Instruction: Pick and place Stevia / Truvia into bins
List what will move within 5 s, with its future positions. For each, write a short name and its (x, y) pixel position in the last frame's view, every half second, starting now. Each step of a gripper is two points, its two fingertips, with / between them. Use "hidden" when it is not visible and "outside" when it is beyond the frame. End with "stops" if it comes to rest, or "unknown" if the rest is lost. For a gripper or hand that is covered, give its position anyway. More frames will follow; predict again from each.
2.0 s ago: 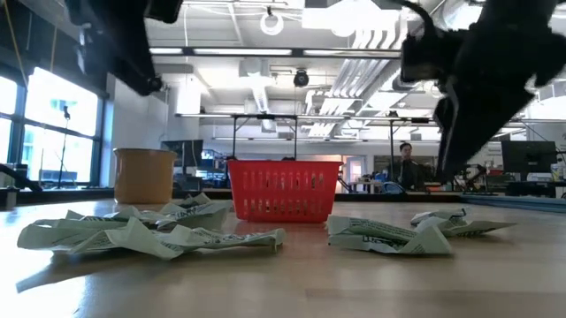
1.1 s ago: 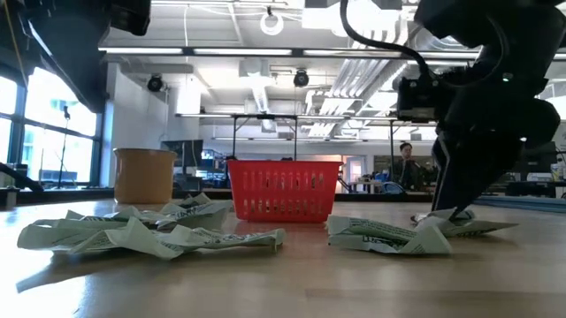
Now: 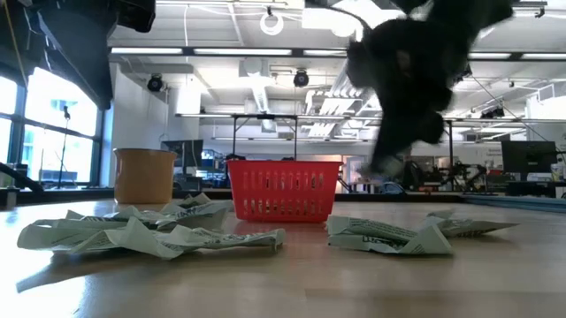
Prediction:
green sweetener packet: (380, 168) (317, 115) (296, 207) stops
green sweetener packet: (193, 202) (193, 202) (193, 202) (193, 202) (193, 202) (192, 201) (191, 198) (202, 190) (260, 135) (285, 182) hidden
robot's left gripper: (106, 109)/(108, 98) (104, 107)/(110, 95) (117, 116)/(129, 105) (182, 127)/(188, 118) (198, 146)/(193, 144) (196, 188)/(181, 192) (192, 205)/(181, 208) (198, 190)/(197, 190) (268, 108)/(267, 108) (285, 150)/(285, 145) (211, 133)/(206, 124)
robot's right gripper: (367, 166)/(368, 166) (304, 108)/(307, 113) (305, 99)/(322, 114) (353, 123)/(367, 130) (324, 119)/(343, 128) (321, 116)/(343, 126) (320, 114)/(343, 124) (320, 114)/(343, 124) (344, 116)/(362, 122) (403, 93)/(419, 94) (423, 147)/(447, 157)

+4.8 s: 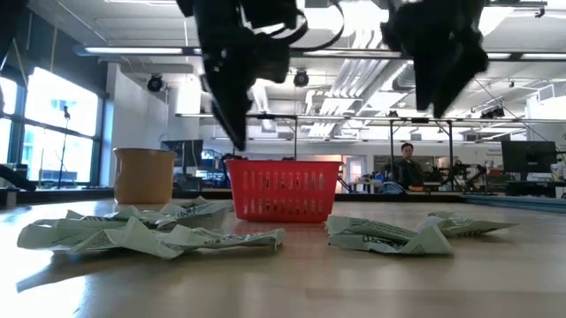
green sweetener packet: (454, 225) (454, 225) (454, 225) (468, 226) (446, 202) (339, 138) hidden hidden hidden hidden hidden
robot's left gripper: (242, 151)/(243, 140) (166, 119)/(164, 117) (127, 133)/(130, 129) (127, 133)/(126, 131) (127, 133)/(125, 131) (119, 135)/(120, 131) (124, 134)/(129, 130) (123, 141)/(109, 128) (98, 209)/(71, 209) (100, 217)/(72, 219) (121, 210)/(93, 214)
robot's right gripper: (422, 115)/(437, 121) (427, 171)/(464, 184) (416, 214)/(459, 220) (458, 232)/(506, 229) (468, 233)/(475, 233) (319, 123)/(320, 124) (272, 124)/(288, 135) (302, 78)/(326, 94) (353, 82)/(371, 89) (357, 90)/(372, 92) (363, 98)/(377, 98)

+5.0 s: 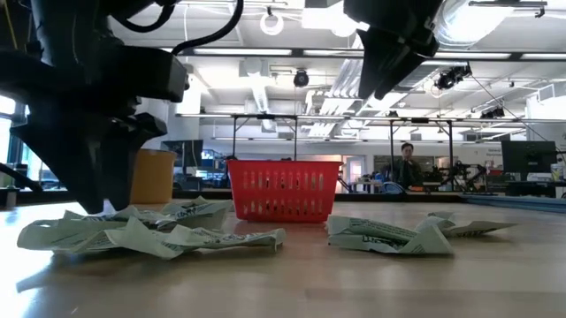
green sweetener packet: (92, 221) (135, 185) (178, 150) (221, 115) hidden hidden hidden hidden hidden hidden hidden
green sweetener packet: (433, 224) (433, 224) (433, 224) (433, 224) (433, 224) (433, 224) (427, 224) (416, 224) (405, 224) stops
robot's left gripper: (121, 210)/(93, 214) (110, 224)/(52, 233) (74, 224)/(70, 225) (236, 114)/(236, 114) (274, 135)/(280, 121) (175, 114)/(173, 100) (142, 115)/(135, 106) (83, 163)/(74, 162) (173, 154)/(175, 152) (201, 183)/(192, 186) (186, 211)/(182, 212)
robot's right gripper: (363, 98)/(377, 98) (366, 100)/(378, 100) (383, 101)/(393, 97) (477, 106)/(482, 101) (481, 128)/(485, 134) (529, 173)/(472, 173) (475, 243)/(458, 239) (379, 120)/(379, 121) (309, 107)/(319, 127) (379, 80)/(392, 98) (405, 96)/(423, 111)

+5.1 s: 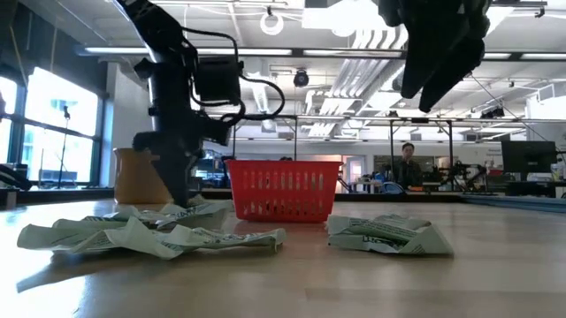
green sweetener packet: (196, 204) (279, 68) hidden hidden hidden hidden hidden hidden hidden hidden hidden
green sweetener packet: (402, 224) (402, 224) (402, 224) (404, 224) (410, 221) (330, 120) hidden hidden hidden hidden hidden
robot's left gripper: (184, 206)/(184, 206) (272, 74)/(272, 70) (234, 101)/(236, 86) (153, 80)/(151, 73) (127, 100)/(122, 98) (106, 135)/(105, 126) (201, 147)/(210, 140) (241, 174)/(237, 177) (268, 171)/(263, 175) (277, 186)/(262, 194) (264, 204)/(256, 209)
robot's right gripper: (406, 98)/(423, 111) (414, 70)/(423, 82) (449, 88)/(435, 110) (393, 192)/(401, 197) (415, 241)/(422, 239) (302, 84)/(306, 90) (356, 93)/(370, 102) (395, 86)/(407, 96) (394, 79)/(412, 89) stops

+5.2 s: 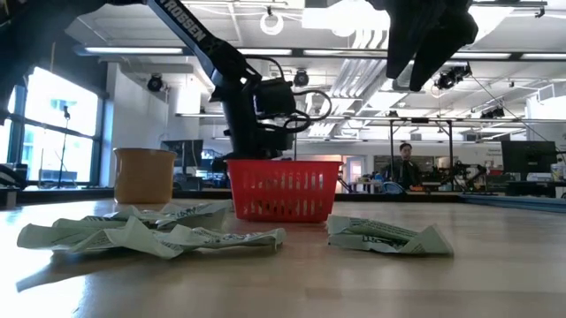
beige sweetener packet: hidden hidden hidden hidden hidden (192, 196) (244, 137) hidden hidden hidden hidden
robot's left gripper: (265, 205)/(261, 207) (268, 133)/(268, 132) (265, 134)/(264, 132) (206, 164)/(210, 162) (218, 196)/(226, 200) (210, 210)/(211, 212) (245, 136)/(245, 136) (284, 124)/(287, 119) (210, 140)/(207, 137) (224, 189)/(227, 190) (221, 205)/(226, 207)
robot's right gripper: (391, 80)/(412, 90) (393, 83)/(409, 93) (394, 84)/(400, 93) (381, 89)/(389, 98) (377, 90)/(388, 98) (376, 91)/(388, 99) (387, 92)/(395, 98) (397, 90)/(401, 95) (401, 90)/(404, 94) (399, 90)/(405, 94) (397, 92)/(404, 95)

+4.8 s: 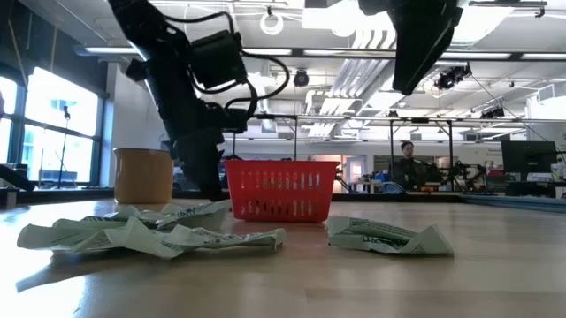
pale sweetener packet: (221, 206) (221, 206) (239, 175) (256, 143) (267, 125) hidden hidden hidden hidden hidden hidden
green sweetener packet: (394, 242) (394, 242) (394, 242) (394, 242) (394, 242) (394, 242) (394, 242) (397, 243) (402, 244) (407, 245) (410, 246)
robot's left gripper: (219, 202)/(223, 204) (221, 215)/(225, 217) (215, 196)/(215, 197) (260, 125)/(261, 124) (235, 122)/(240, 108) (123, 71)/(120, 61) (88, 68)/(80, 65) (88, 68)/(79, 66) (95, 67)/(93, 63) (99, 64)/(101, 57) (81, 100)/(81, 93)
robot's right gripper: (399, 91)/(405, 94) (395, 92)/(404, 95) (399, 94)/(407, 95) (400, 94)/(405, 95) (388, 71)/(379, 89) (427, 152)/(383, 163) (388, 233)/(393, 231) (386, 231)/(384, 232) (420, 236)/(419, 237) (317, 98)/(317, 99) (301, 90)/(310, 115)

